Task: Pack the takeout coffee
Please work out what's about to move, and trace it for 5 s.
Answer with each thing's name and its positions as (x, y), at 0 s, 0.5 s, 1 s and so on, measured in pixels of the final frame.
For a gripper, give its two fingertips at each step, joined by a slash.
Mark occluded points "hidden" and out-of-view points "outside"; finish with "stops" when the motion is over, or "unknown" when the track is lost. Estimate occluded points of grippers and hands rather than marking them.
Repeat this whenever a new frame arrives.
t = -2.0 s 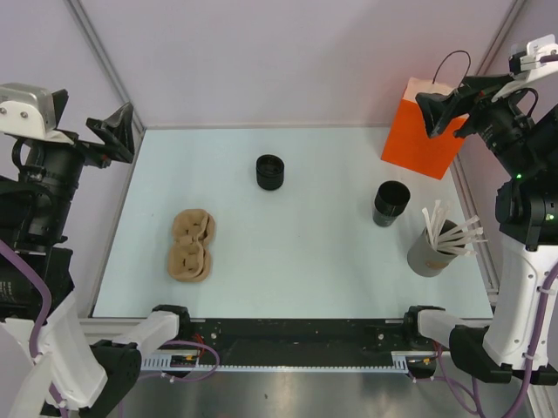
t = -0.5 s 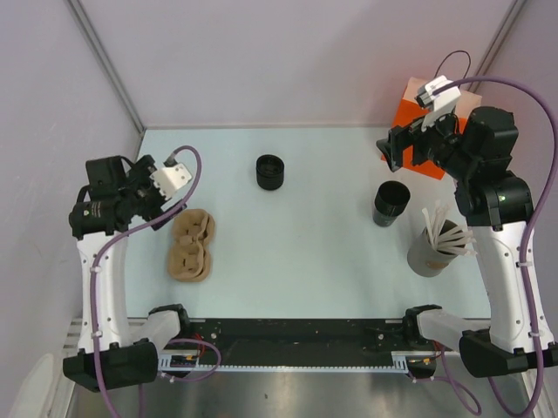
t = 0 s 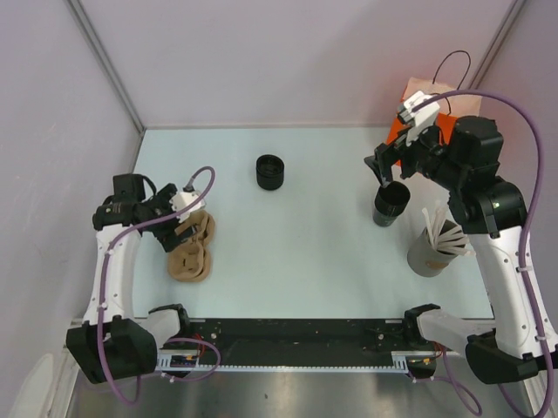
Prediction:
brown cardboard cup carrier: (190, 245) (190, 245) (190, 245) (189, 242) (191, 235) (229, 227) (287, 220) (312, 229) (328, 243) (339, 250) (339, 250)
robot's left gripper: (173, 212)/(187, 239) (180, 224)/(190, 249) (184, 229)/(191, 250) (188, 237)/(191, 247) (188, 229)/(190, 235) (214, 211)/(215, 220) (286, 208)/(286, 216) (326, 229)/(325, 237) (339, 240)/(337, 248) (345, 236)/(344, 248) (340, 224)/(338, 240)
robot's right gripper: (366, 158)/(397, 133) (361, 164)/(390, 138) (362, 166)/(391, 140) (366, 166)/(396, 141) (366, 166)/(396, 141) (375, 161)/(407, 138) (423, 149)/(465, 135) (451, 123)/(494, 118) (450, 109)/(487, 104) (429, 100)/(463, 93) (436, 96)/(463, 90)

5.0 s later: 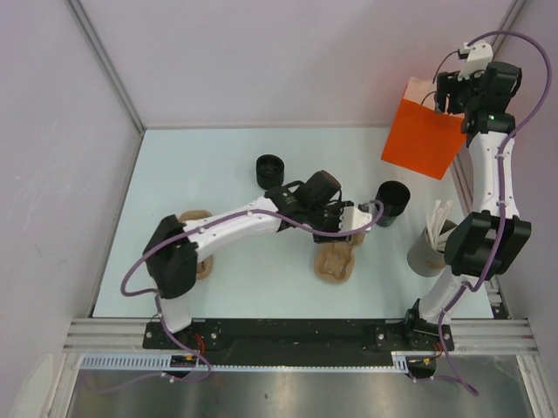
orange paper bag: (429, 130) (421, 130) (390, 132) (346, 132) (329, 153) (329, 160) (330, 165) stops
robot's left gripper: (340, 223)/(338, 240) (282, 170)/(292, 200) (239, 164)/(258, 193) (214, 161)/(238, 187) (209, 162)/(234, 187) (210, 163)/(235, 188) (210, 164)/(235, 189) (205, 160)/(230, 185) (193, 159)/(222, 182) stops
robot's right gripper: (436, 96)/(463, 90) (431, 92)/(431, 92) (388, 93)/(388, 93) (338, 106)/(338, 106) (328, 115)/(328, 115) (325, 127)/(340, 112) (338, 150)/(362, 119) (346, 234)/(355, 203) (338, 261)/(343, 234) (333, 258)/(341, 233) (337, 256)/(341, 242)

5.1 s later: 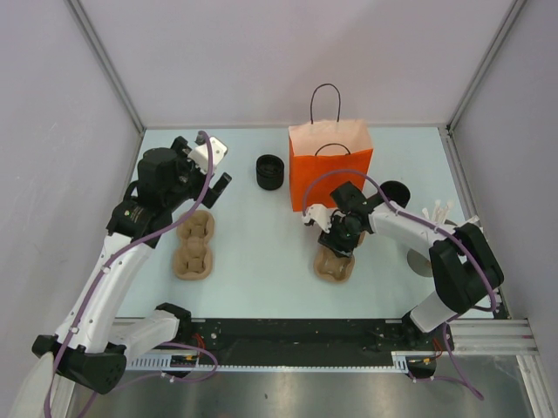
brown cardboard cup carrier: (339, 250) (338, 248) (345, 232) (383, 180) (401, 161) (410, 158) (408, 150) (404, 134) (416, 122) (418, 118) (407, 119)
orange paper bag: (330, 165) (330, 165) (330, 165) (330, 165) (330, 165) (330, 165) (327, 168) (326, 169) (318, 184) (311, 202) (291, 212)
robot's left gripper: (191, 159)/(220, 182) (191, 158)/(220, 181) (202, 114)/(232, 138) (272, 75)/(293, 101) (308, 84)/(327, 107) (311, 85)/(326, 103) (319, 101)/(319, 101) (327, 106)/(327, 106) (312, 126)/(312, 126) (299, 139)/(300, 140) (293, 137)/(293, 137)
robot's right gripper: (337, 256)/(341, 243) (337, 251)/(338, 247) (341, 230)/(342, 225) (387, 183)/(390, 178) (405, 165)/(409, 161) (412, 162)/(416, 158) (412, 156)/(415, 153) (408, 136)/(412, 134) (419, 125)/(423, 123) (421, 121)/(426, 119) (413, 121)/(417, 119)

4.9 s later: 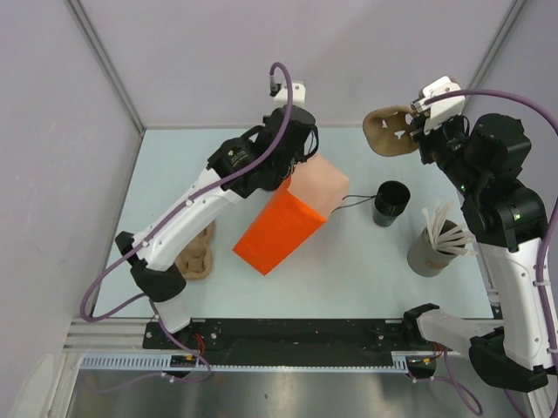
brown cardboard cup carrier: (410, 119) (386, 121) (373, 125) (384, 117) (384, 117) (374, 121) (376, 118) (384, 111) (385, 110) (385, 109) (400, 102)
orange paper bag: (290, 213) (302, 201) (288, 207) (304, 215) (299, 211) (279, 202) (287, 195) (309, 187) (310, 182) (309, 184) (324, 198)
robot's left gripper: (293, 140)/(293, 140) (277, 146)/(277, 146) (272, 146)/(272, 146) (297, 150)/(297, 150) (288, 152)/(289, 152) (254, 150)/(261, 149) (258, 149)/(258, 149) (289, 130)/(289, 130) (287, 151)/(287, 151) (295, 137)/(295, 137) (323, 141)/(323, 141)
robot's right gripper: (414, 121)/(418, 119) (393, 124)/(396, 121) (378, 129)/(381, 127) (393, 119)/(396, 117) (393, 120)/(397, 117) (387, 122)/(390, 119) (357, 134)/(359, 131) (392, 112)/(395, 110) (396, 110)/(399, 108) (392, 111)/(395, 109) (408, 103)/(411, 101)

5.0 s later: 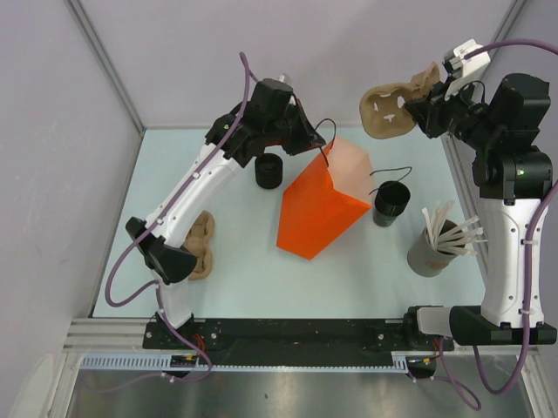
brown cardboard cup carrier: (400, 102) (399, 102) (372, 114) (307, 139) (289, 157) (284, 172) (285, 181) (288, 183) (291, 190) (294, 198) (298, 204)
orange paper bag: (324, 198) (311, 198) (299, 197) (294, 198) (294, 198) (293, 198) (292, 199) (292, 199) (292, 204) (294, 206) (297, 209)
robot's left gripper: (323, 141)/(323, 141) (303, 156)/(306, 154) (267, 149)/(290, 138) (252, 139)/(277, 128) (256, 139)/(278, 131) (260, 140)/(274, 135) (264, 141)/(268, 139) (263, 143)/(266, 142) (261, 140)/(262, 140) (260, 142)/(261, 142) (254, 141)/(255, 141)
robot's right gripper: (408, 103)/(411, 101) (408, 102)/(411, 101) (389, 110)/(393, 107) (319, 135)/(321, 133) (295, 157)/(296, 155) (290, 171)/(292, 169) (294, 178)/(296, 176) (298, 176)/(300, 174) (297, 191)/(298, 189) (299, 199)/(300, 197) (302, 205)/(303, 203)

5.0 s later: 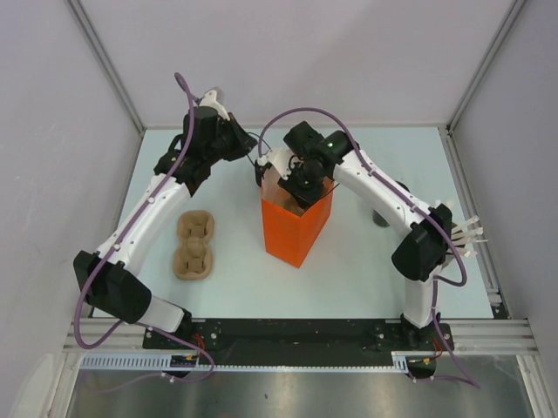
orange paper bag: (297, 209) (296, 211) (295, 212) (292, 214) (293, 214) (291, 210) (291, 210) (289, 211) (289, 209) (289, 205) (296, 185)
robot's left gripper: (254, 141)/(255, 141) (254, 143)/(255, 143) (254, 144)/(255, 144) (255, 144)/(255, 144) (256, 144)/(256, 144) (255, 143)/(255, 143) (255, 143)/(255, 143) (255, 145)/(255, 145) (254, 145)/(255, 145) (261, 146)/(262, 146) (270, 122)/(270, 122)
robot's right gripper: (302, 206)/(303, 204) (301, 212)/(302, 209) (300, 213)/(301, 210) (299, 216)/(303, 206) (298, 220)/(305, 202) (294, 219)/(305, 193) (295, 220)/(305, 193) (293, 199)/(301, 166) (322, 204)/(327, 166) (323, 194)/(326, 168) (321, 168)/(321, 168)

